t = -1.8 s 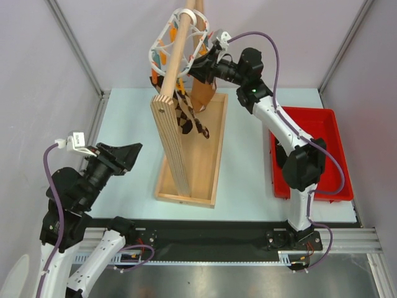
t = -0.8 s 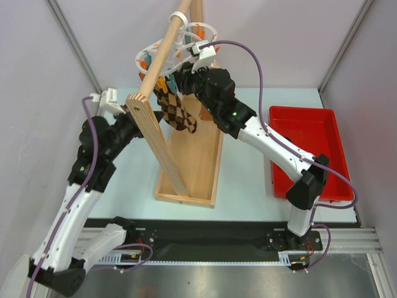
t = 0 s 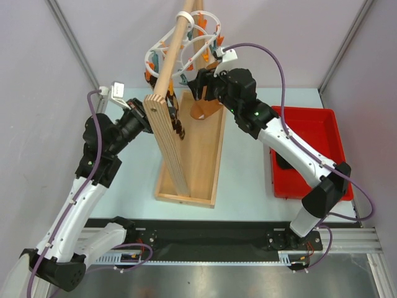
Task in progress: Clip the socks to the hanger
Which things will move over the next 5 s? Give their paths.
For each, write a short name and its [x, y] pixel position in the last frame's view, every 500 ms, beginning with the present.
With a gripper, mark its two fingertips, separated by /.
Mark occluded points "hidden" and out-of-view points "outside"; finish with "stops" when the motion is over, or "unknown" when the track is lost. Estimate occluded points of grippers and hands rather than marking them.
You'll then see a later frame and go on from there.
orange-brown sock: [207, 94] [213, 86] [216, 82] [218, 84] [211, 88] [210, 91] [212, 87] [217, 79] [219, 83] [214, 84] [209, 87]
brown argyle sock: [170, 109] [162, 100] [168, 103] [174, 112] [174, 108] [176, 107] [182, 111] [188, 115] [186, 114] [188, 115] [187, 112]
robot's left gripper: [172, 108]/[173, 107] [175, 114]/[177, 114] [182, 109]/[183, 109] [183, 105]/[184, 105] [184, 99]/[186, 99] [185, 95]/[187, 94] [187, 93]/[189, 93] [184, 99]/[187, 98] [165, 113]/[172, 113] [139, 133]/[149, 132] [137, 138]/[146, 137]
robot's right gripper: [189, 83]/[205, 78] [195, 106]/[205, 97] [186, 100]/[194, 89] [183, 92]/[191, 81] [183, 86]/[187, 81] [185, 85]/[188, 82] [193, 80]/[193, 80] [198, 101]/[205, 94] [225, 82]/[238, 70] [220, 80]/[230, 66] [215, 67]/[215, 67]

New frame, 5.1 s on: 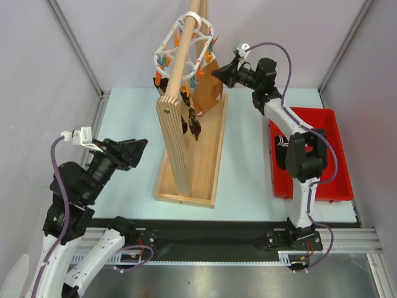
white clip hanger: [185, 48] [195, 48] [201, 45] [197, 46] stops
orange-brown sock: [208, 88] [211, 115] [218, 109] [215, 117] [213, 111] [213, 110] [220, 113] [217, 109] [217, 110] stops
brown argyle sock: [186, 112] [175, 113] [165, 78] [162, 79] [164, 78] [166, 79] [164, 82] [166, 85] stops
robot's left gripper: [136, 139]/[146, 138] [141, 141]/[149, 140] [160, 124]/[165, 124] [187, 104]/[191, 103] [187, 86]/[192, 85] [175, 90]/[180, 89] [165, 91]/[170, 91] [166, 93]/[171, 92] stops
robot's right gripper: [213, 72]/[213, 72] [211, 83]/[211, 83] [215, 97]/[216, 96] [217, 101]/[219, 100] [220, 100]/[234, 92] [209, 99]/[223, 85] [186, 107]/[194, 94] [183, 96]/[192, 84] [179, 83]/[188, 72] [176, 76]/[183, 68] [176, 75]/[180, 71]

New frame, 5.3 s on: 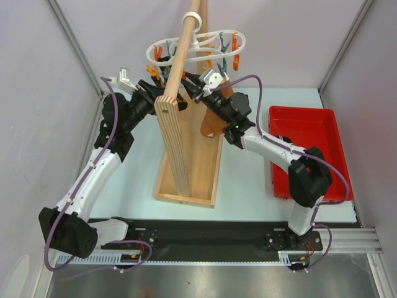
white clip hanger: [195, 48] [194, 47] [195, 49] [196, 50] [196, 52] [197, 53] [201, 53] [202, 53] [199, 52] stops
orange-brown sock: [216, 110] [220, 102] [224, 104] [227, 104] [228, 107] [230, 112] [233, 110] [231, 112] [230, 111] [224, 112] [231, 109]
brown argyle sock: [169, 87] [155, 108] [170, 106] [176, 106] [174, 103] [174, 103] [173, 105] [168, 109] [166, 102] [164, 105] [164, 107]
robot's left gripper: [173, 93]/[177, 90] [181, 85]/[183, 80] [184, 84]/[186, 80] [189, 84]/[192, 83] [193, 82]/[196, 83] [196, 76]/[198, 79] [199, 76]/[199, 78] [199, 74]/[199, 74] stops
robot's right gripper: [179, 76]/[183, 73] [188, 79]/[191, 75] [194, 82]/[197, 78] [196, 84]/[199, 81] [196, 88]/[198, 85] [194, 91]/[194, 89] [195, 91]/[195, 90] [196, 93]/[198, 88] [241, 95]/[260, 92] [283, 138]/[294, 144] [282, 137]/[290, 141]

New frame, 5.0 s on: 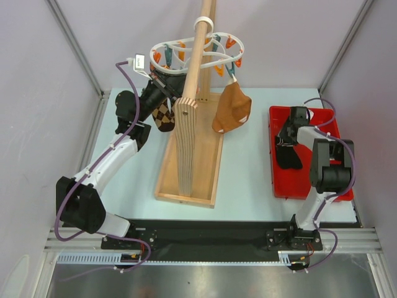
black sock with white stripes: [288, 153] [290, 147] [294, 145] [297, 146] [296, 147] [291, 145] [260, 129] [227, 124] [204, 116] [201, 112] [201, 109]
robot's right gripper: [283, 137]/[290, 141] [291, 131]/[291, 131] [305, 127]/[305, 127] [299, 134]/[308, 140] [298, 135]/[303, 138] [301, 136]/[301, 136] [271, 118]/[271, 118] [223, 125]/[223, 125] [206, 107]/[206, 107] [203, 104]/[203, 104] [203, 99]/[203, 99]

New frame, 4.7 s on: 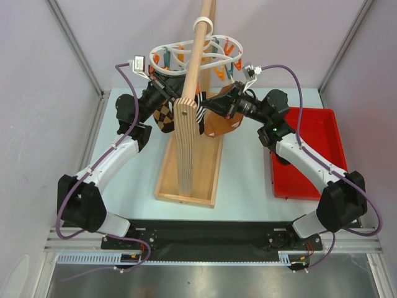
white clip hanger: [197, 54] [197, 54] [200, 52] [203, 50] [202, 50] [202, 50] [202, 50] [202, 50] [202, 50] [198, 52] [202, 51]
black sock with white stripes: [200, 112] [202, 107] [200, 106] [199, 104] [200, 104] [201, 104] [201, 104] [200, 105] [201, 103] [185, 104] [189, 92]
orange-brown sock: [225, 112] [229, 110] [231, 108] [233, 107] [227, 107] [231, 106] [231, 106] [231, 107] [231, 111] [217, 117] [223, 114]
brown argyle sock: [164, 109] [164, 109] [168, 106] [172, 103] [167, 105] [169, 103] [169, 102] [168, 104] [168, 102] [160, 95] [172, 87]
robot's left gripper: [197, 76]/[197, 76] [197, 76]/[197, 76] [197, 77]/[197, 77] [198, 83]/[199, 82] [197, 85]/[198, 85] [197, 85]/[199, 85] [198, 86]/[199, 85] [197, 86]/[198, 86] [196, 88]/[198, 88] [172, 97]/[178, 95] [164, 104]/[167, 102]
robot's right gripper: [202, 102]/[202, 102] [204, 97]/[204, 97] [202, 95]/[202, 95] [200, 94]/[203, 91] [219, 97]/[227, 87] [222, 100]/[231, 91] [220, 86]/[231, 75] [220, 79]/[227, 71] [220, 75]/[223, 73] [206, 84]/[209, 81] [209, 85]/[212, 83]

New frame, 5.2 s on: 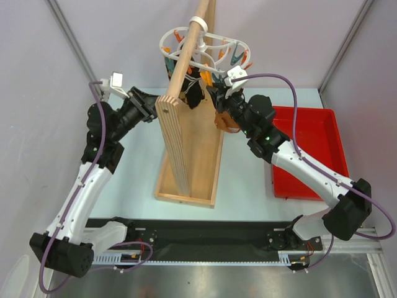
black sock with white stripes: [194, 87] [176, 89] [186, 90] [186, 95] [182, 99] stops
black sock with white stripes: hidden hidden hidden hidden hidden hidden [283, 152] [283, 152] [283, 152] [283, 152] [296, 130]
orange-brown sock: [228, 111] [209, 120] [218, 117] [224, 116] [222, 117] [212, 119] [221, 121] [215, 121] [218, 121] [215, 122] [214, 122]
brown argyle sock: [179, 84] [157, 96] [174, 92] [176, 90] [167, 87] stops
robot's left gripper: [169, 99]/[172, 97] [191, 87]/[194, 85] [198, 80]/[203, 78] [205, 80]/[211, 77] [209, 73]/[211, 72] stops
robot's right gripper: [208, 86]/[211, 84] [207, 87]/[210, 85] [207, 86]/[210, 85] [208, 86]/[211, 84] [209, 87]/[212, 85] [223, 97]/[242, 89] [301, 113]/[314, 117] [287, 140]/[292, 143] [278, 158]/[284, 161] [287, 161]/[287, 161] [304, 119]/[304, 119]

